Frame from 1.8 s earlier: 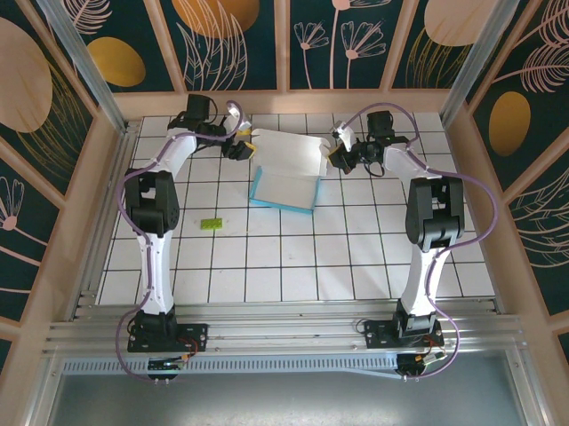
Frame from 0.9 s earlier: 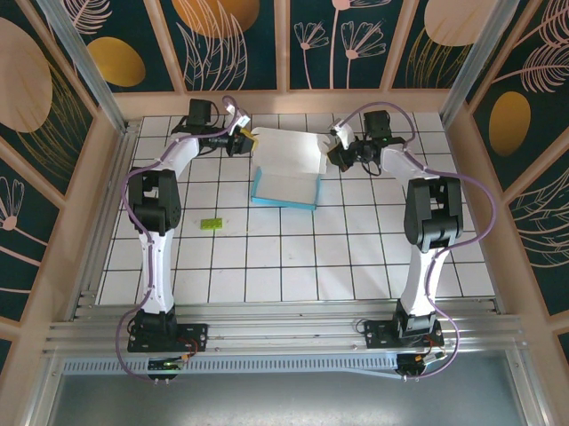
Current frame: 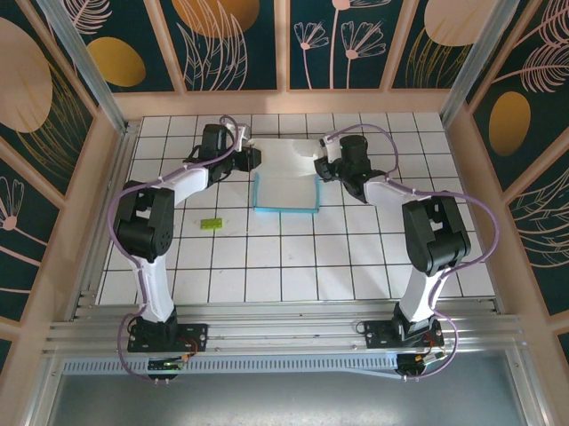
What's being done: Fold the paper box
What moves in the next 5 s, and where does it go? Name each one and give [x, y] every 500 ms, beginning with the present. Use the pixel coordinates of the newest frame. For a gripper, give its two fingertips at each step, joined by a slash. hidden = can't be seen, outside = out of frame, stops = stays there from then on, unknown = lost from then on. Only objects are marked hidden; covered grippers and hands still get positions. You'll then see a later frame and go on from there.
blue and white paper box: [286, 175] [288, 181] [289, 187] [291, 192] [295, 191] [299, 191] stops
green toy brick: [211, 224] [211, 224] [211, 224] [211, 224] [211, 224] [211, 224] [211, 224] [212, 224] [212, 224] [234, 214] [283, 195]
robot's left gripper: [255, 155]/[260, 156] [255, 162]/[262, 161] [255, 169]/[263, 166] [257, 176]/[264, 173] [262, 180]/[270, 177] [248, 175]/[267, 173] [200, 188]/[222, 208] [203, 210]/[209, 234] [209, 214]/[211, 231] [213, 220]/[214, 224] [287, 188]/[289, 193]
robot's right gripper: [317, 162]/[322, 160] [316, 164]/[321, 163] [315, 171]/[321, 170] [316, 179]/[321, 179] [312, 186]/[319, 185] [330, 177]/[350, 173] [325, 181]/[347, 172] [312, 188]/[330, 174] [311, 189]/[328, 174] [312, 187]/[331, 174] [324, 198]/[345, 183]

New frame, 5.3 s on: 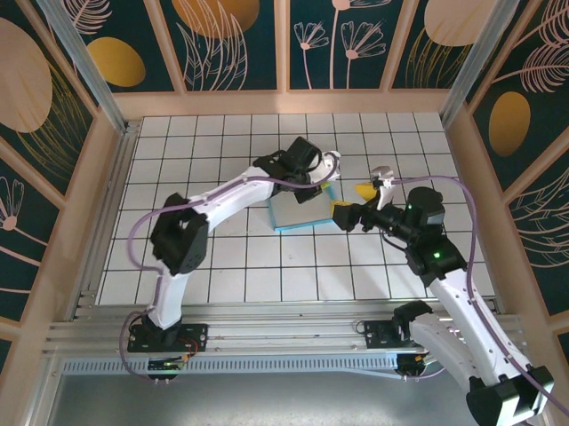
green toy brick: [319, 185] hidden [302, 206] [302, 206] [302, 206] [302, 206] [302, 206] [301, 206] [298, 206] [295, 206] [293, 205]
robot's left gripper: [314, 183]/[316, 187] [300, 198]/[303, 206] [293, 185]/[301, 201] [208, 164]/[222, 158] [234, 184]/[243, 178] [252, 178]/[268, 182] [256, 180]/[271, 182] [259, 182]/[273, 183] [260, 176]/[271, 177] [251, 185]/[265, 182] [255, 184]/[265, 181]
robot's right gripper: [331, 202]/[354, 188] [332, 204]/[355, 191] [338, 188]/[362, 180] [355, 149]/[369, 156] [349, 151]/[358, 158] [337, 167]/[352, 162] [326, 167]/[338, 161] [325, 168]/[335, 166] [323, 167]/[331, 166] [318, 168]/[327, 167] [318, 170]/[326, 170]

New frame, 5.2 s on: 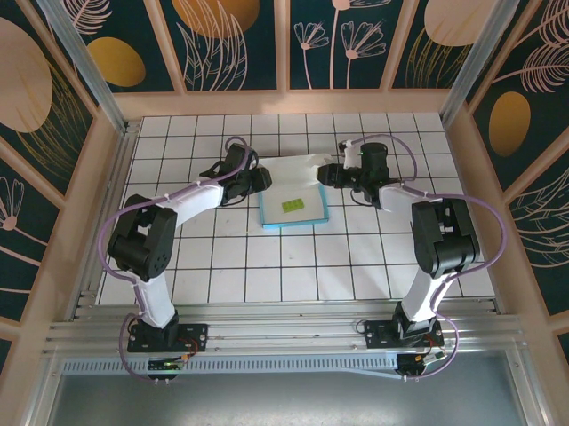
blue and white paper box: [294, 191] [293, 193] [292, 198] [290, 201] stops
robot's left gripper: [257, 182]/[267, 179] [259, 183]/[269, 180] [259, 187]/[269, 185] [258, 194]/[268, 191] [258, 199]/[269, 197] [258, 200]/[268, 198] [259, 200]/[269, 198] [257, 200]/[268, 198] [248, 197]/[259, 195] [238, 154]/[247, 149] [257, 177]/[266, 172]
robot's right gripper: [317, 172]/[325, 172] [317, 175]/[326, 175] [315, 182]/[324, 182] [314, 189]/[323, 188] [312, 188]/[322, 189] [310, 189]/[319, 190] [309, 198]/[319, 199] [311, 201]/[323, 202] [318, 198]/[332, 198] [330, 138]/[344, 145] [318, 175]/[327, 181]

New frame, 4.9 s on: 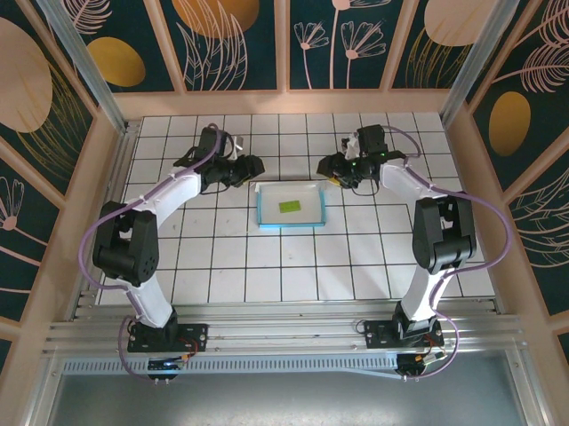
robot's left gripper: [255, 175]/[264, 170] [262, 188]/[269, 184] [260, 198]/[268, 194] [258, 201]/[267, 198] [255, 198]/[265, 194] [252, 208]/[262, 205] [259, 211]/[264, 209] [255, 214]/[263, 211] [249, 203]/[260, 200] [253, 208]/[262, 206] [249, 197]/[261, 193]
robot's right gripper: [317, 172]/[327, 178] [318, 181]/[325, 186] [317, 191]/[324, 195] [320, 196]/[328, 199] [317, 192]/[325, 196] [315, 200]/[323, 204] [316, 210]/[321, 212] [314, 210]/[322, 213] [316, 199]/[327, 204] [315, 203]/[324, 207] [317, 202]/[320, 204]

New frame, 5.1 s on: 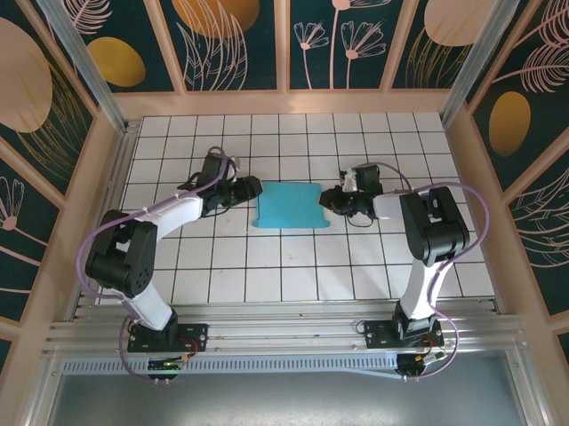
blue and white paper box: [290, 205] [289, 202] [289, 198] [286, 194] [281, 190] [281, 188] [283, 186] [288, 198] [292, 213] stops
robot's left gripper: [246, 194]/[259, 188] [254, 207]/[267, 197] [272, 206]/[277, 199] [267, 192]/[270, 186] [265, 193]/[268, 187] [264, 191]/[267, 184] [249, 171]/[256, 157] [190, 144]/[217, 153] [199, 158]/[223, 171] [206, 163]/[229, 174] [226, 169]/[241, 175]
robot's right gripper: [319, 202]/[322, 204] [322, 202]/[324, 204] [322, 201]/[325, 204] [305, 186]/[322, 179] [288, 215]/[296, 190] [288, 199]/[292, 188] [293, 189]/[296, 181] [297, 207]/[296, 199] [296, 221]/[295, 207] [288, 215]/[288, 195] [305, 171]/[316, 160]

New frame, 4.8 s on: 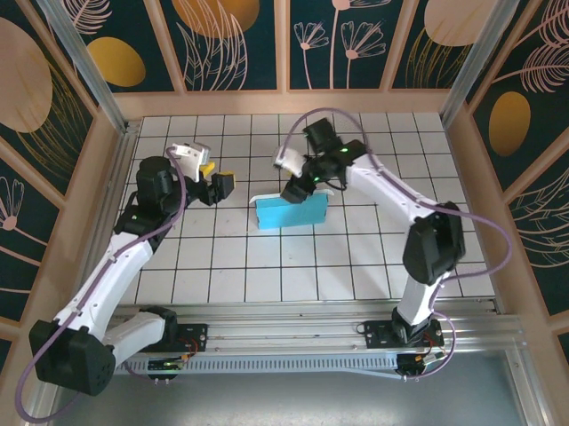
robot's left gripper: [214, 164]/[233, 173] [240, 184]/[252, 188] [246, 197]/[256, 200] [249, 198]/[255, 200] [249, 198]/[254, 199] [251, 198]/[253, 198] [251, 198]/[253, 198] [249, 204]/[252, 203] [244, 201]/[251, 200] [229, 197]/[241, 186] [239, 202]/[250, 191]
robot's right gripper: [282, 195]/[289, 177] [323, 177]/[334, 174] [324, 190]/[332, 189] [327, 193]/[331, 193] [325, 194]/[327, 194] [323, 193]/[325, 193] [323, 193]/[324, 193] [321, 196]/[322, 196] [320, 193]/[325, 193] [321, 175]/[328, 178] [319, 184]/[326, 189]

